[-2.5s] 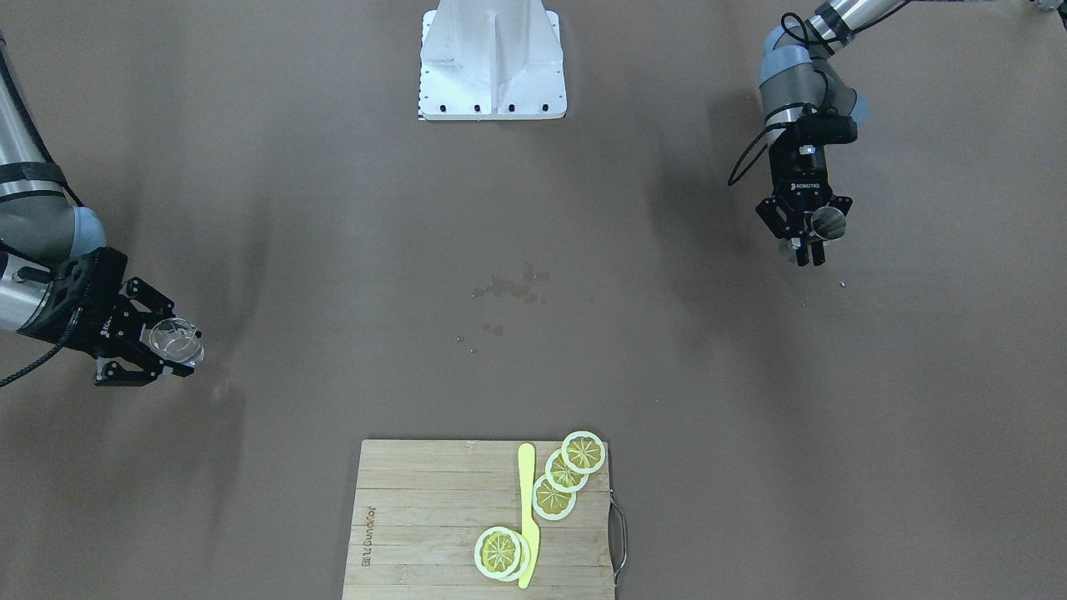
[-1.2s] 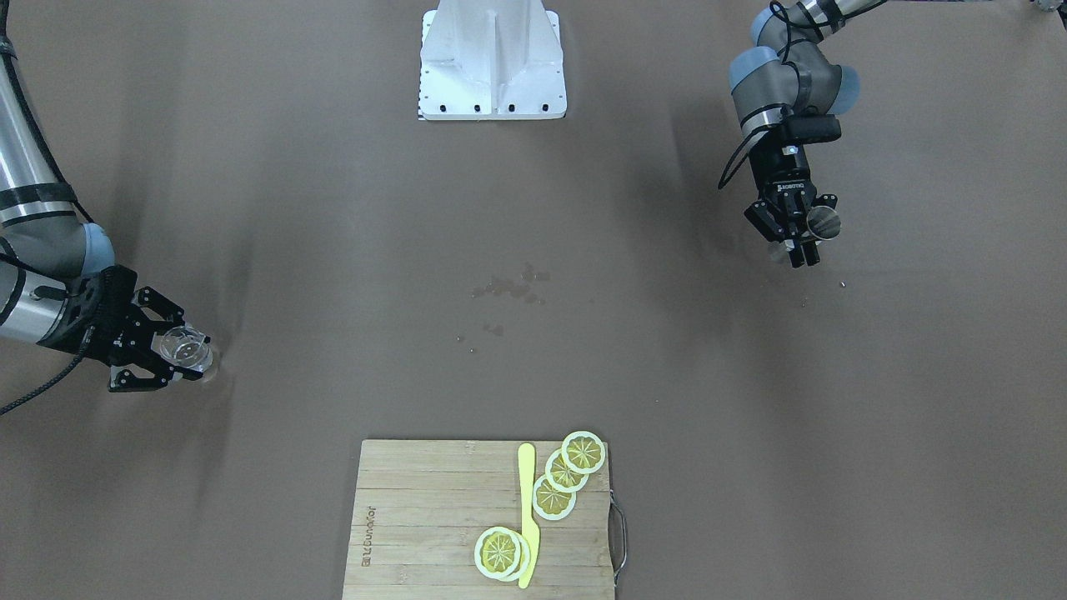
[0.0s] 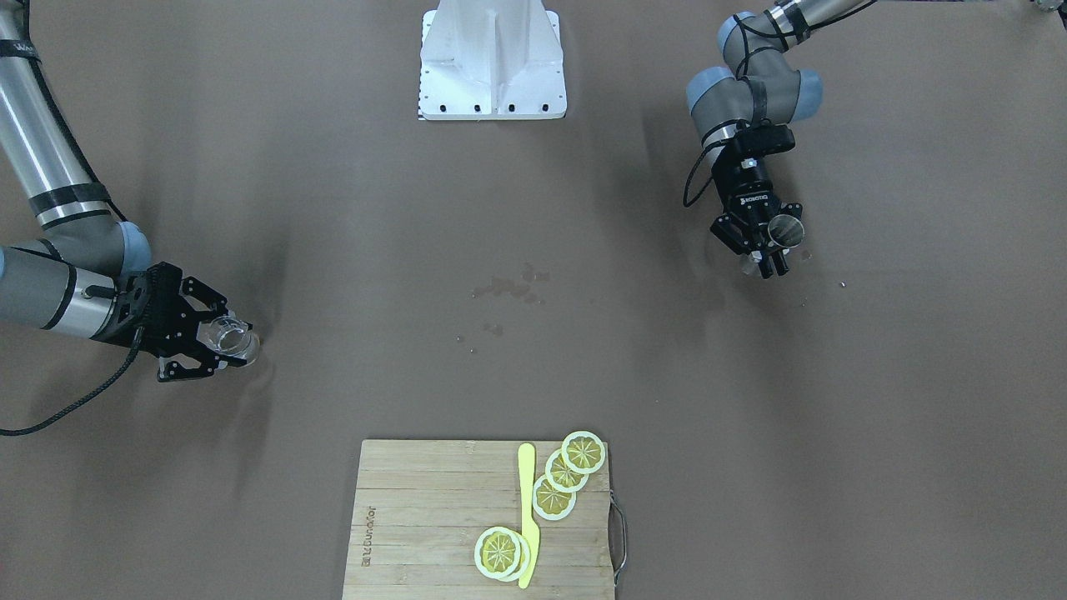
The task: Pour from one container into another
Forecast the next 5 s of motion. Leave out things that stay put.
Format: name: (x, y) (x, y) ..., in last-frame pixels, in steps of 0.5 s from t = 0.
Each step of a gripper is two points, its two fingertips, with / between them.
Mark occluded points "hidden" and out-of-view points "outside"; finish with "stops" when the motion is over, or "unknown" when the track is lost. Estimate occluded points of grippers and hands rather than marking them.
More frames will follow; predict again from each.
steel double-cone jigger: (772, 245) (749, 256) (745, 260) (744, 264) (742, 268) (738, 271) (735, 271) stops
robot's left gripper: (776, 279)/(764, 281) (762, 285)/(750, 288) (759, 290)/(748, 293) (757, 294)/(745, 296) (754, 295)/(743, 297) (748, 298)/(737, 300) (751, 294)/(728, 299) (761, 277)/(706, 287) (760, 235)/(703, 242) (751, 193)/(692, 194) (795, 190)/(735, 192)
robot's right gripper: (261, 328)/(256, 358) (262, 327)/(258, 358) (261, 317)/(254, 366) (259, 313)/(250, 369) (237, 317)/(222, 378) (183, 328)/(155, 395) (78, 377)/(20, 445) outside outside outside outside

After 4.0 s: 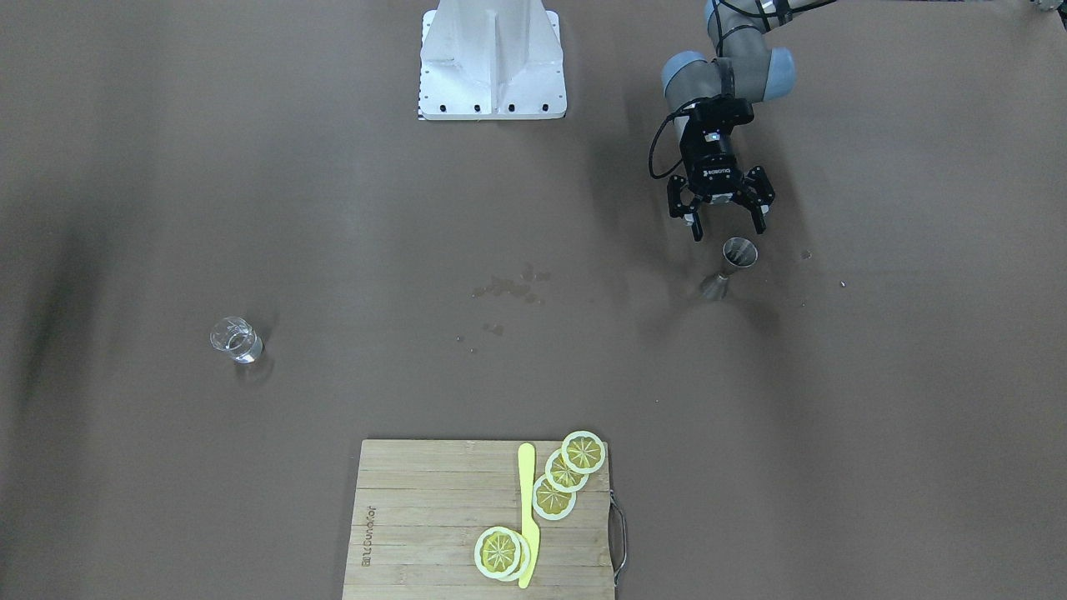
robot's left gripper: (760, 235)/(703, 242) (751, 193)/(692, 194) (795, 190)/(735, 192) (830, 209)/(773, 213) (849, 239)/(780, 223) (910, 269)/(839, 248) (1015, 279)/(948, 268) (1055, 239)/(1004, 250) outside/(1056, 214) outside outside

